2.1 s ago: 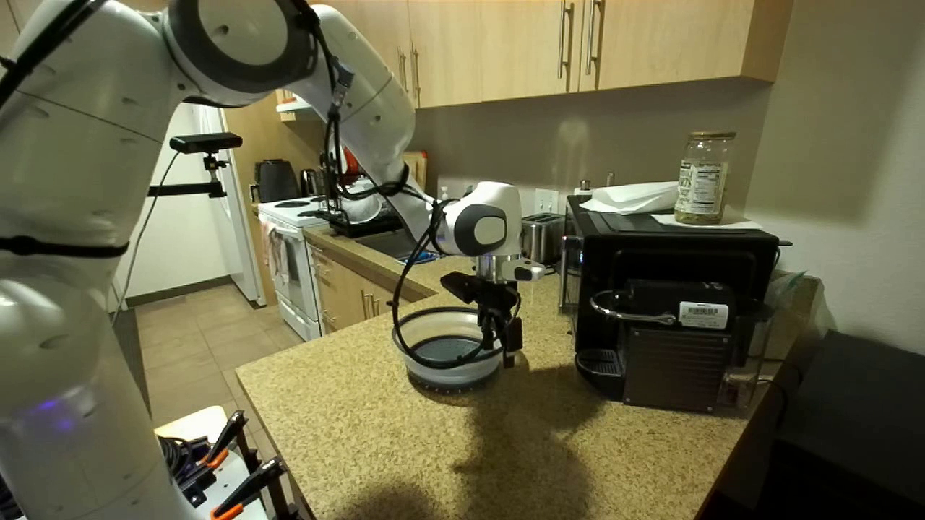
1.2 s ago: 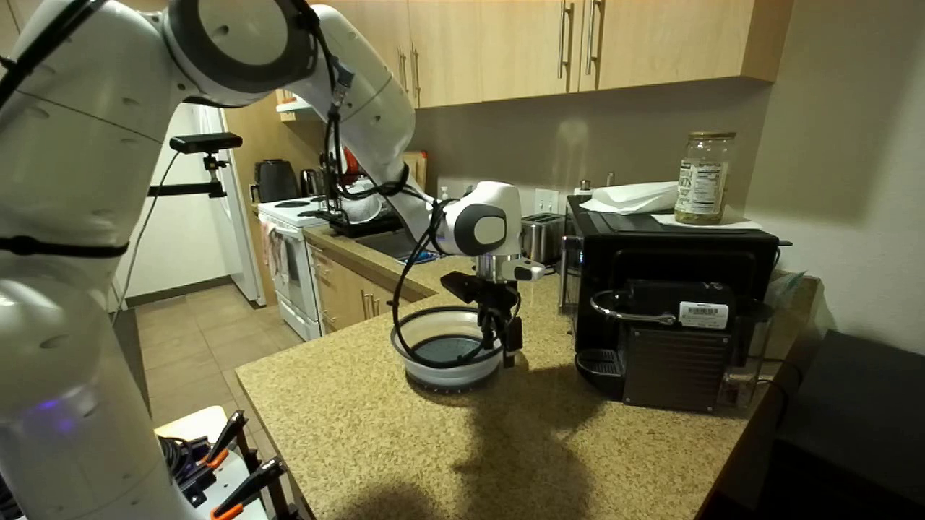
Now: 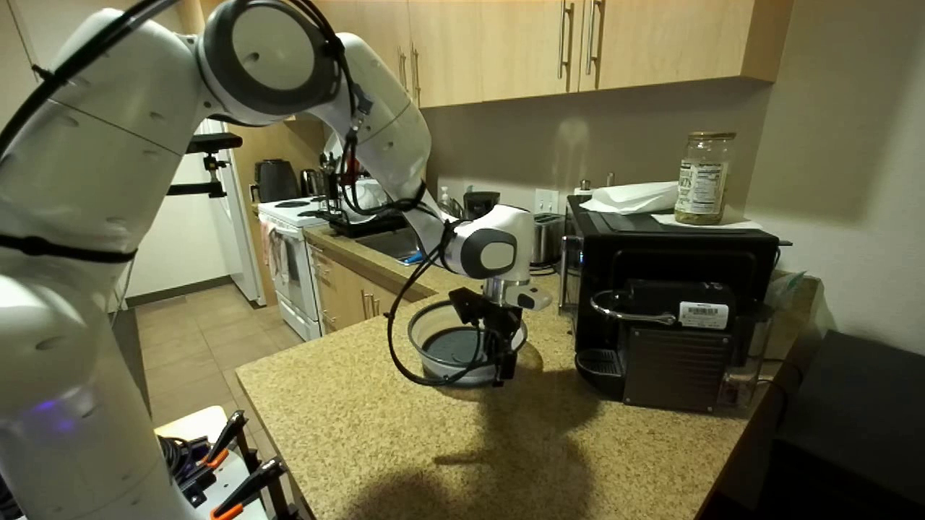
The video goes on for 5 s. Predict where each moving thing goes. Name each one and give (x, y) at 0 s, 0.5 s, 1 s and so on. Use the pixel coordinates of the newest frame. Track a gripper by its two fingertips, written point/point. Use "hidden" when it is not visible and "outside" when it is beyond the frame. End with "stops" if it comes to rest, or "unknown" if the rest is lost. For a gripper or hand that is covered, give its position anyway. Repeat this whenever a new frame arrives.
grey collapsible microwave cover: (467, 342) (479, 341) (491, 345) (505, 350) (510, 352) (507, 347) (504, 342) (501, 338) (500, 339) (505, 325) (503, 321)
gripper: (498, 390)/(493, 380) (494, 387)/(493, 387) (505, 391)/(504, 390) (520, 393)/(520, 392) (529, 388)/(529, 388) (517, 348)/(516, 347) (514, 334)/(514, 334) (511, 327)/(511, 328) (507, 313)/(507, 313) (510, 286)/(510, 286) (506, 278)/(507, 279)

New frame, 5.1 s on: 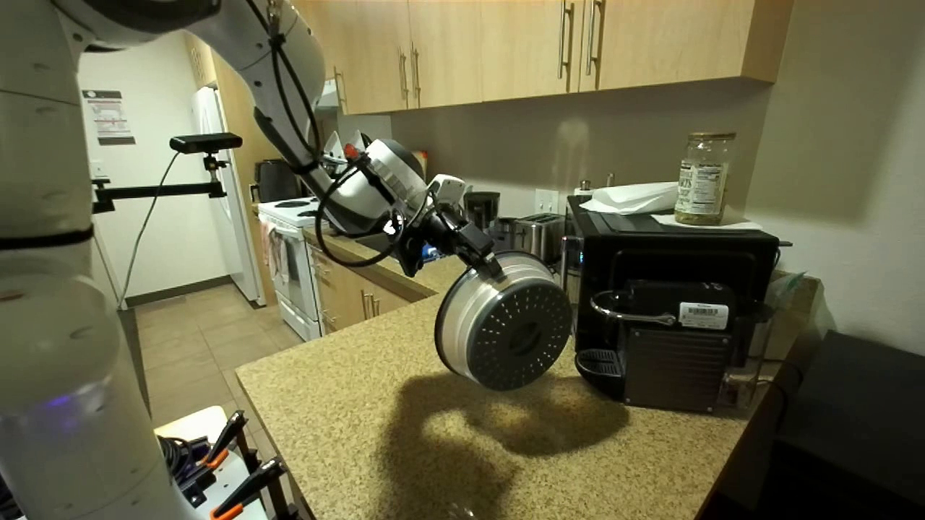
grey collapsible microwave cover: (503, 321) (515, 324) (534, 316) (536, 318) (515, 336) (516, 337) (518, 333) (519, 330) (523, 338) (515, 359) (510, 376)
gripper: (507, 278)/(507, 279) (514, 279)/(514, 281) (530, 263)/(531, 264) (527, 256)/(528, 257) (505, 294)/(505, 296) (511, 296)/(511, 297) (504, 295)/(505, 297) (498, 290)/(499, 291) (497, 300)/(497, 302) (476, 346)/(476, 347) (465, 372)/(464, 374)

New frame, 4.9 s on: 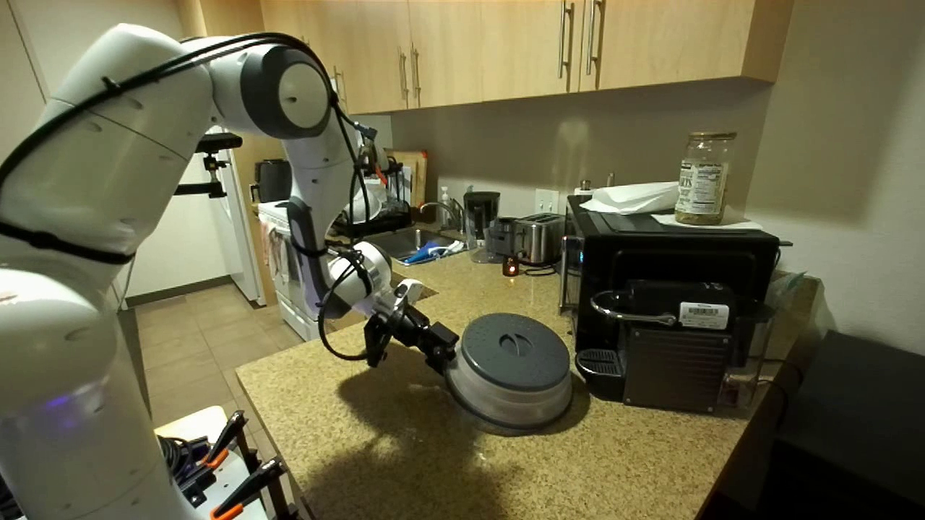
grey collapsible microwave cover: (509, 374) (514, 380) (520, 386) (523, 391) stops
gripper: (467, 367)/(467, 369) (463, 374)/(460, 380) (464, 371)/(460, 379) (462, 365)/(452, 378) (457, 353)/(445, 358) (468, 345)/(456, 349) (473, 352)/(463, 353) (469, 329)/(463, 332) (462, 304)/(455, 305) (459, 288)/(446, 290) (458, 276)/(444, 279)

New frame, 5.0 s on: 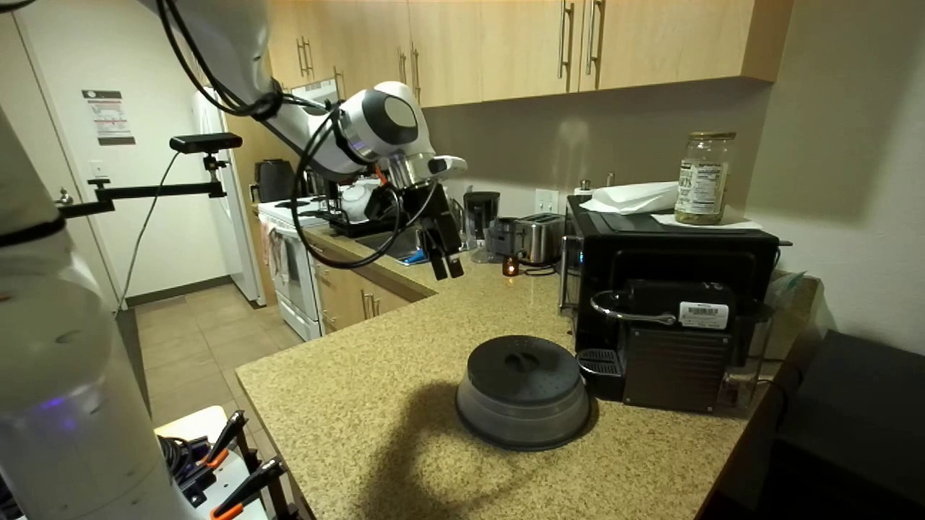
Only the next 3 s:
gripper: (458, 276)/(444, 279) (458, 276)/(444, 279) (453, 263)/(440, 265) (445, 240)/(432, 241) (436, 237)/(424, 236) (436, 238)/(423, 236) unknown

